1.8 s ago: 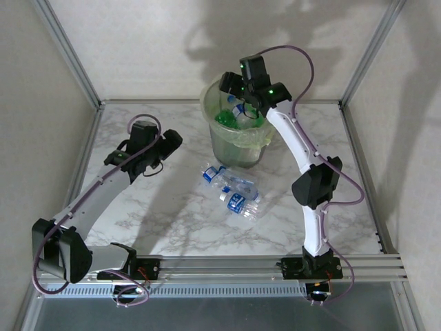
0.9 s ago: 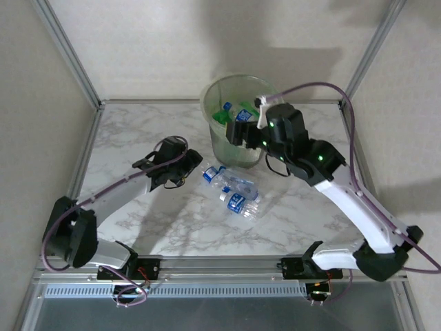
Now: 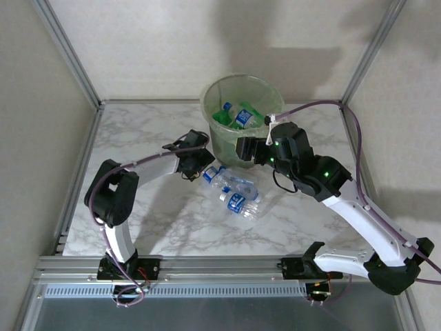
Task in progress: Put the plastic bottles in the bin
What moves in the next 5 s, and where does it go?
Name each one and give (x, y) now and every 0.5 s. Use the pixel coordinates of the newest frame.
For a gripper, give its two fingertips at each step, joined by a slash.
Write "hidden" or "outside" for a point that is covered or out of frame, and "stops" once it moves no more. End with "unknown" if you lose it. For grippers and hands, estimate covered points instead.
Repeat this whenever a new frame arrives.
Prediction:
small bottle with blue cap and blue label: (214, 177) (214, 178) (209, 183) (205, 169) (203, 142) (212, 91) (231, 88) (239, 121) (236, 122) (233, 124) (232, 124)
bottle with white cap and blue label: (241, 205) (241, 205) (239, 209) (237, 214) (237, 214) (238, 211) (239, 208) stops
robot's left gripper: (197, 173)/(210, 161) (200, 176)/(211, 166) (196, 180)/(206, 171) (188, 167)/(197, 157) (184, 136)/(192, 125) (195, 88)/(200, 75) (213, 85)/(222, 71) (210, 85)/(224, 69) (166, 98)/(181, 81) (164, 132)/(180, 118) (162, 146)/(176, 131)
robot's right gripper: (240, 141)/(262, 141) (243, 140)/(265, 141) (250, 142)/(272, 143) (242, 147)/(264, 147) (233, 158)/(253, 157) (245, 139)/(267, 140) (270, 152)/(291, 156) (269, 153)/(291, 158) (247, 165)/(270, 165) (244, 185)/(268, 184) (235, 197)/(257, 193)

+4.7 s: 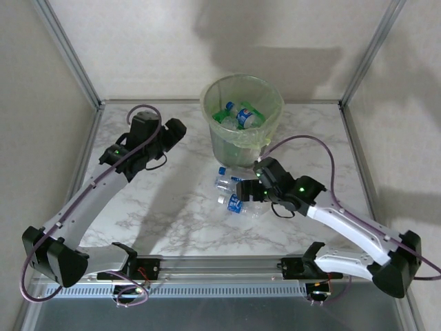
bottle with white cap and blue label: (240, 205) (238, 208) (235, 211) (230, 212) (225, 205) (224, 182) (228, 145) (232, 109) (232, 97) (227, 101) (223, 105)
robot's left gripper: (166, 142)/(181, 127) (161, 148)/(174, 133) (164, 151)/(175, 136) (165, 154)/(177, 139) (167, 154)/(178, 140) (166, 161)/(177, 146) (168, 159)/(179, 144) (175, 159)/(186, 145) (179, 161)/(190, 147) (179, 164)/(190, 149) (185, 176)/(194, 160)
robot's right gripper: (241, 190)/(265, 188) (231, 203)/(252, 198) (229, 217)/(248, 209) (228, 220)/(241, 213) (220, 217)/(232, 209) (217, 196)/(229, 188) (210, 120)/(226, 119) (229, 92)/(241, 99) (222, 84)/(236, 95) (224, 86)/(242, 98) (247, 129)/(267, 136)

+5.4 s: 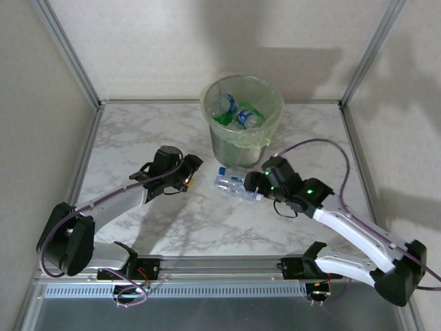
clear bottle with white cap: (238, 188) (238, 188) (238, 189) (237, 190) (228, 192) (219, 189) (211, 183) (206, 166) (225, 116) (243, 87) (245, 89)
robot's left gripper: (193, 179)/(201, 164) (193, 174)/(200, 159) (188, 177)/(195, 162) (186, 178)/(193, 163) (186, 179)/(192, 164) (186, 179)/(192, 164) (183, 179)/(190, 163) (181, 169)/(188, 154) (181, 163)/(191, 149) stops
robot's right gripper: (249, 181)/(269, 186) (243, 190)/(263, 193) (234, 187)/(254, 186) (232, 188)/(251, 186) (224, 200)/(243, 196) (222, 201)/(237, 197) (216, 204)/(228, 199) (205, 185)/(219, 180) (225, 121)/(242, 120) (240, 102)/(256, 103) (243, 101)/(257, 102)

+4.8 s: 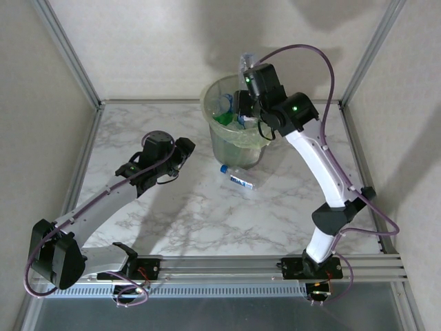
clear bottle with white cap: (245, 86) (244, 94) (242, 101) (241, 105) stops
clear bottle with blue cap and narrow label: (240, 178) (240, 178) (240, 178) (240, 178) (240, 178) (240, 178) (240, 178) (239, 179) (238, 180) (235, 181) (230, 183)
robot's left gripper: (182, 160)/(192, 146) (182, 162)/(192, 148) (182, 166)/(192, 151) (182, 164)/(192, 150) (184, 166)/(193, 152) (182, 166)/(191, 152) (182, 167)/(191, 153) (180, 169)/(189, 154) stops
robot's right gripper: (240, 100)/(256, 101) (236, 104)/(255, 107) (234, 99)/(256, 103) (254, 158)/(274, 160) (250, 180)/(270, 182) (255, 175)/(266, 178) (260, 173)/(268, 177) (251, 178)/(258, 181) (238, 188)/(255, 192) (230, 188)/(251, 186) (226, 191)/(239, 188)

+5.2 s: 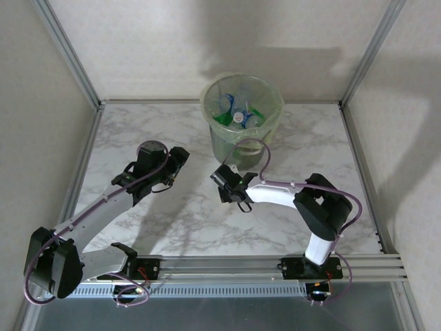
clear bottle with blue cap and narrow label: (227, 185) (225, 179) (235, 136) (260, 85) (260, 97) (256, 109) stops
robot's left gripper: (178, 169)/(186, 155) (177, 170)/(186, 156) (178, 167)/(188, 153) (178, 166)/(188, 153) (178, 165)/(189, 151) (180, 164)/(190, 150) (179, 158)/(190, 145) (148, 138)/(167, 123) (119, 161)/(142, 149) (107, 167)/(130, 155) (117, 166)/(140, 157)
robot's right gripper: (225, 193)/(236, 191) (223, 189)/(235, 187) (245, 114)/(259, 117) (256, 94)/(269, 97) (252, 100)/(270, 104) (254, 96)/(277, 102) (272, 99)/(289, 104) (286, 134)/(312, 146) (311, 167)/(334, 182) (321, 168)/(342, 182) (302, 158)/(325, 163)

